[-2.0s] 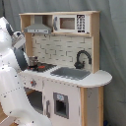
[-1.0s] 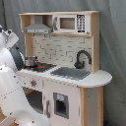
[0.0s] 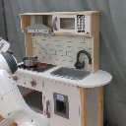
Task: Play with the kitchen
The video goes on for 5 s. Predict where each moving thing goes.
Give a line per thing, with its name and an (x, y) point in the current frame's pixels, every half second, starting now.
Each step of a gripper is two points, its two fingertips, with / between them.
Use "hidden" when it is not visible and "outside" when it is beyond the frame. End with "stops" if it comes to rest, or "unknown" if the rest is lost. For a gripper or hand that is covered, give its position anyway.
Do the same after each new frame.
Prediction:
robot gripper: (14, 57)/(8, 59) (10, 57)/(4, 59) (5, 58)/(0, 59) outside outside outside outside outside outside outside outside

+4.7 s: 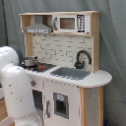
robot gripper: outside outside outside (16, 83)/(10, 79) (22, 84)/(16, 80) (25, 85)/(20, 81) (26, 86)/(20, 82) (26, 86)/(20, 82) (28, 85)/(22, 82) (31, 85)/(24, 82) (32, 85)/(26, 82)

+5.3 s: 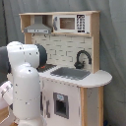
robot gripper: (33, 85)/(26, 82) (35, 84)/(28, 82) (36, 83)/(30, 82) (35, 83)/(31, 82) (35, 84)/(31, 82) (35, 84)/(32, 82) (34, 84)/(32, 81) (34, 85)/(33, 81) (33, 85)/(33, 81) (33, 86)/(34, 80) (31, 86)/(33, 79)

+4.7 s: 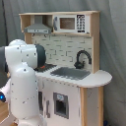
robot gripper: (32, 86)/(34, 80) (31, 86)/(32, 79) (29, 86)/(30, 79) (26, 85)/(27, 78) (20, 83)/(21, 76) (15, 81)/(14, 74) (9, 78)/(9, 71) (6, 76)/(5, 69) outside outside outside

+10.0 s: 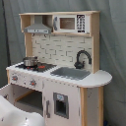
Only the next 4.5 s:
white oven door with window: (1, 107) (2, 107) (3, 108) (6, 109) (11, 109) (16, 109) (21, 108) (25, 107) (27, 105) (27, 105)
robot gripper: outside outside outside (5, 113)/(3, 110) (12, 112)/(9, 109) (19, 109)/(17, 107) (26, 107)/(24, 104) (32, 105)/(30, 101) (35, 103)/(33, 100) (35, 103)/(33, 100)

